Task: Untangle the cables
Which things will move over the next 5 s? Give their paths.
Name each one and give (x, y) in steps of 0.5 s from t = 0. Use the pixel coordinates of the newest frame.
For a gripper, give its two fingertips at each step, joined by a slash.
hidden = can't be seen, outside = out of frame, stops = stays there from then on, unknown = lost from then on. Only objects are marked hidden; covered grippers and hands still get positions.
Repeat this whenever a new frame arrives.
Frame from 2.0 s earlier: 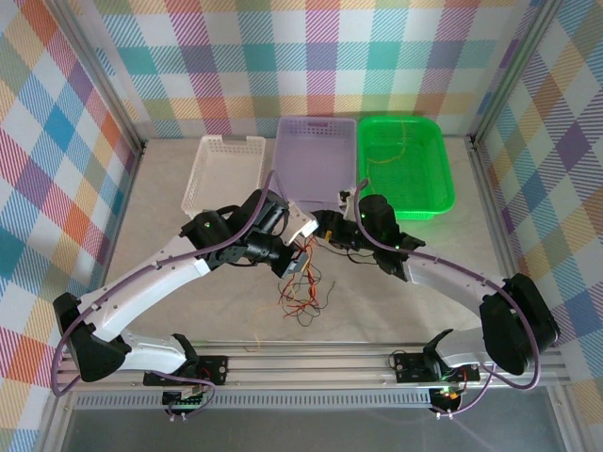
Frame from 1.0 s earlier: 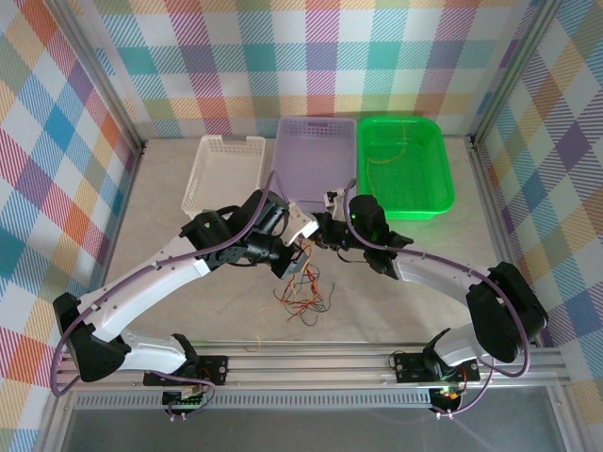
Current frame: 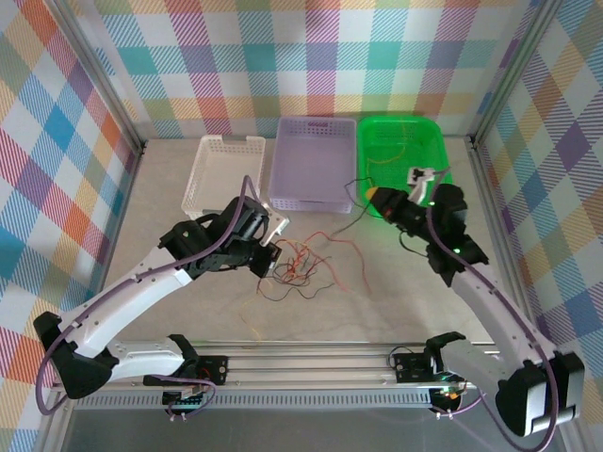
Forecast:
black cable: (354, 211) (339, 192) (324, 173) (311, 169) (303, 199) (301, 203) (300, 215) (291, 224) (283, 227) (275, 221) (241, 217)
black cable: (295, 282) (289, 283) (284, 284) (278, 291) (294, 303) stops
black cable: (286, 275) (281, 279) (276, 283) (272, 290) (284, 296) stops
red cable: (299, 262) (294, 265) (289, 268) (287, 291) (297, 321) stops
red cable: (328, 256) (320, 255) (312, 255) (314, 275) (330, 310) stops
red cable: (310, 265) (306, 266) (302, 268) (304, 289) (318, 310) stops
yellow cable: (258, 303) (258, 306) (257, 309) (263, 315) (270, 322) stops
robot's left gripper: (275, 253)/(275, 254) (262, 250)/(262, 250) (276, 251)/(278, 252) (267, 231)/(289, 241) (255, 203)/(286, 200) (267, 198)/(286, 180) (262, 203)/(274, 180) (264, 201)/(267, 173) (269, 194)/(269, 180) (262, 195)/(262, 194) (245, 183)/(246, 183)
robot's right gripper: (368, 192)/(368, 193) (397, 166)/(397, 166) (338, 150)/(338, 150) (309, 152)/(309, 152) (303, 183)/(303, 183) (296, 197)/(296, 197) (293, 212)/(293, 212) (287, 222)/(287, 222) (284, 230)/(284, 230) (287, 234)/(287, 234) (292, 241)/(296, 234)

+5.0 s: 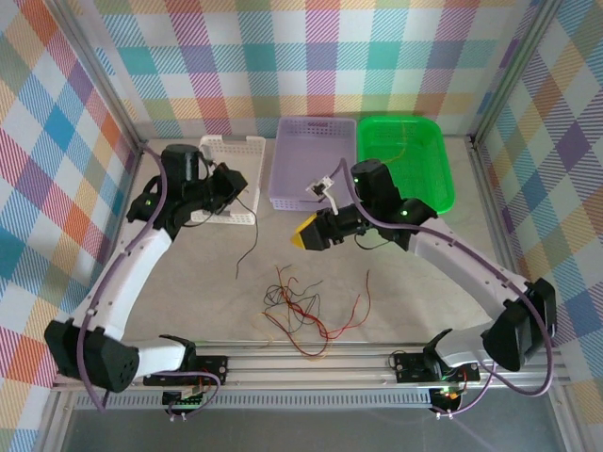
black cable: (241, 217) (230, 181) (224, 156) (225, 147) (224, 156) (226, 184) (229, 162) (228, 141) (231, 154) (232, 179) (236, 182)
robot's left gripper: (245, 183)/(246, 182) (226, 139)/(227, 138) (218, 106)/(219, 106) (220, 104)/(221, 104) (213, 98)/(214, 98) (227, 148)/(228, 148) (225, 119)/(226, 119) (214, 79)/(215, 78) (226, 100)/(227, 100) (230, 160)/(231, 159) (235, 177)/(236, 176)
robot's right gripper: (292, 241)/(296, 234) (297, 244)/(300, 235) (298, 244)/(301, 234) (296, 245)/(298, 236) (293, 249)/(295, 240) (290, 251)/(292, 242) (287, 253)/(289, 244) (286, 251)/(287, 243) (284, 253)/(286, 244) (281, 256)/(282, 248) (279, 257)/(281, 249)

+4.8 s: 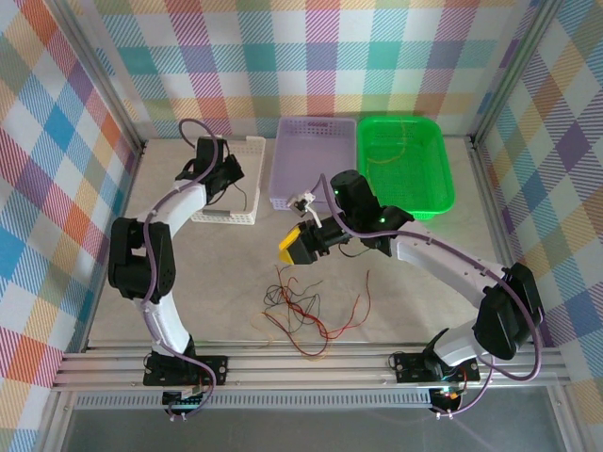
black cable: (294, 303) (294, 303) (294, 303) (290, 302) (287, 301) (287, 299) (286, 299) (283, 298) (279, 287) (280, 273) (280, 275)
black cable: (284, 296) (284, 296) (284, 296) (280, 294) (276, 291) (277, 290) (276, 290) (272, 289) (274, 269) (269, 238) (274, 247)
red cable: (297, 321) (297, 321) (297, 321) (294, 318) (291, 315) (291, 314) (290, 314) (287, 313) (282, 297) (282, 262) (281, 265)
red cable: (330, 310) (330, 310) (330, 310) (326, 308) (323, 307) (323, 305) (321, 305) (318, 304) (316, 286) (300, 252) (297, 255)
red cable: (318, 310) (318, 310) (318, 310) (314, 308) (311, 306) (311, 304) (309, 304) (305, 303) (303, 285) (296, 251) (293, 254)
robot's left gripper: (231, 170)/(232, 170) (233, 188)/(240, 184) (221, 184)/(249, 169) (206, 183)/(235, 164) (200, 223)/(230, 205) (207, 250)/(236, 235) (208, 253)/(237, 238) (208, 256)/(237, 241) (224, 257)/(246, 243) (255, 260)/(271, 254) (258, 250)/(265, 247)
robot's right gripper: (279, 258)/(280, 249) (281, 259)/(285, 251) (290, 289)/(298, 280) (287, 316)/(300, 307) (284, 302)/(292, 298) (287, 274)/(291, 272) (269, 289)/(282, 280) (262, 294)/(272, 286) (273, 262)/(273, 261) (277, 227)/(277, 227) (274, 236)/(274, 236)

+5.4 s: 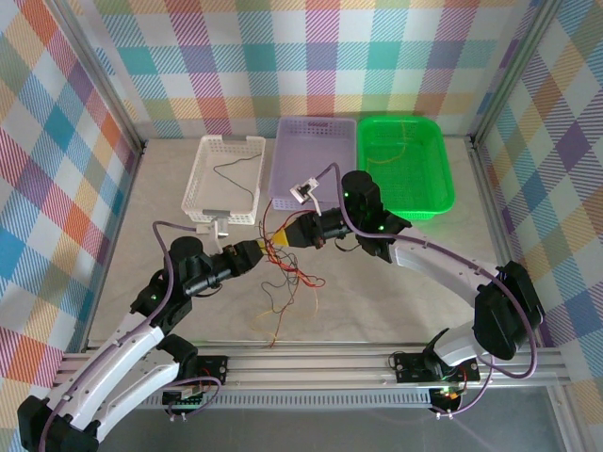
black cable: (281, 276) (281, 275) (293, 271) (305, 267) (316, 263) (318, 261) (318, 258) (307, 254) (272, 249) (224, 251) (234, 248)
black cable: (279, 253) (280, 250) (291, 241) (303, 232) (312, 223) (313, 218) (313, 216) (324, 210) (364, 209) (399, 226) (374, 236)
red cable: (280, 268) (280, 266) (297, 259) (313, 251) (327, 244) (328, 240) (329, 237) (317, 236) (283, 235) (231, 237) (237, 232)
red cable: (295, 258) (294, 257) (308, 248) (323, 240) (334, 232) (335, 230) (335, 230) (332, 230) (341, 226) (389, 236) (382, 249)
red cable: (291, 257) (290, 256) (305, 248) (321, 241) (333, 234) (333, 231) (333, 232) (328, 234) (334, 232) (385, 238) (380, 250)
yellow cable: (274, 315) (275, 315) (280, 311) (286, 308) (290, 306) (291, 305) (291, 304) (281, 304) (264, 311) (287, 314) (299, 311)
robot's left gripper: (257, 248)/(265, 245) (254, 243)/(270, 235) (266, 233)/(266, 233) (269, 239)/(270, 238) (307, 257)/(321, 261) (320, 264)/(337, 273) (315, 252)/(329, 258) (306, 250)/(306, 250) (240, 240)/(240, 240) (189, 232)/(189, 232) (212, 224)/(212, 224)
robot's right gripper: (274, 240)/(274, 240) (273, 238)/(273, 238) (272, 235)/(272, 235) (331, 199)/(331, 199) (328, 200)/(328, 200) (327, 198)/(327, 198) (324, 202)/(324, 202) (350, 195)/(350, 195) (391, 202)/(392, 202) (443, 206)/(443, 206) (398, 207)/(398, 207)

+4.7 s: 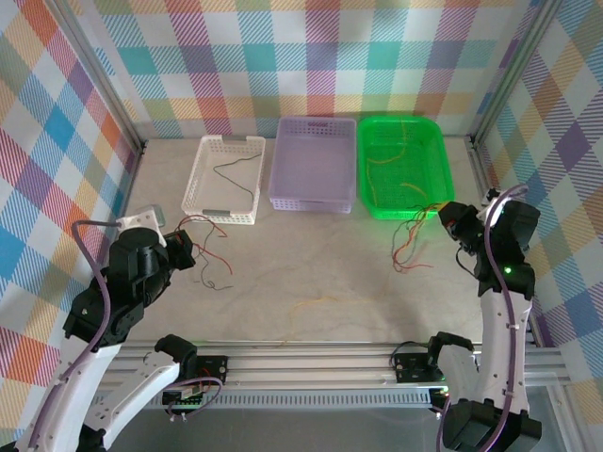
black cable: (204, 253) (254, 245) (271, 247) (293, 251) (299, 261) (301, 265) stops
black cable: (408, 232) (351, 239) (326, 254) (327, 254) (327, 254) (325, 253) (324, 252) (322, 248) stops
red cable: (205, 239) (258, 228) (282, 218) (294, 210) (301, 219) (304, 230) (328, 171) (331, 125) (317, 134) (317, 154) (313, 167)
red cable: (414, 242) (361, 254) (351, 268) stops
red cable: (411, 243) (360, 255) (336, 256) (337, 255) (337, 255) (336, 252) stops
robot's left gripper: (185, 233)/(185, 233) (227, 218)/(227, 218) (257, 209)/(257, 209) (281, 203)/(281, 203) (276, 208)/(287, 206) (263, 235)/(281, 233) (254, 253)/(274, 251) (253, 261)/(273, 259) (249, 261)/(270, 259) stops
robot's right gripper: (441, 206)/(441, 206) (369, 209)/(372, 210) (328, 217)/(339, 212) (294, 244)/(303, 236) (298, 239)/(298, 239) (299, 231)/(299, 231) (333, 167)/(333, 166) (339, 97)/(339, 97) (314, 113)/(315, 113) (314, 146)/(316, 148) (314, 154)/(322, 157)

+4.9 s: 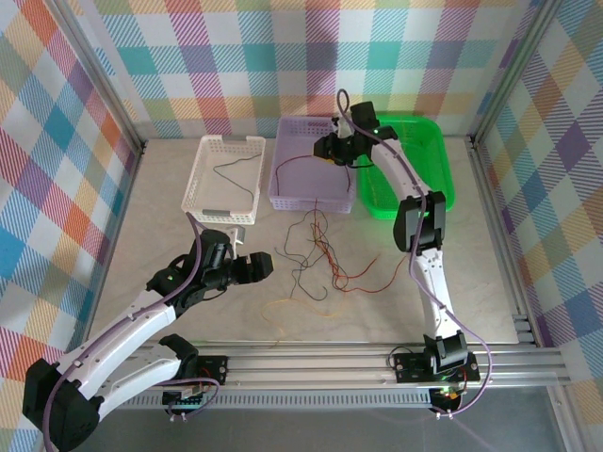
robot's left gripper: (249, 265)/(271, 262) (254, 276)/(277, 272) (278, 254)/(299, 252) (284, 251)/(300, 252) (290, 253)/(299, 254) (286, 256)/(303, 258) (291, 260)/(291, 260) (279, 259)/(279, 259) (273, 264)/(292, 267) (275, 262)/(294, 264) (278, 257)/(297, 259)
robot's right gripper: (313, 154)/(320, 157) (323, 155)/(334, 156) (346, 193)/(366, 187) (365, 208)/(394, 197) (370, 216)/(399, 203) (371, 219)/(399, 206) (371, 220)/(399, 207) (371, 221)/(399, 207) stops

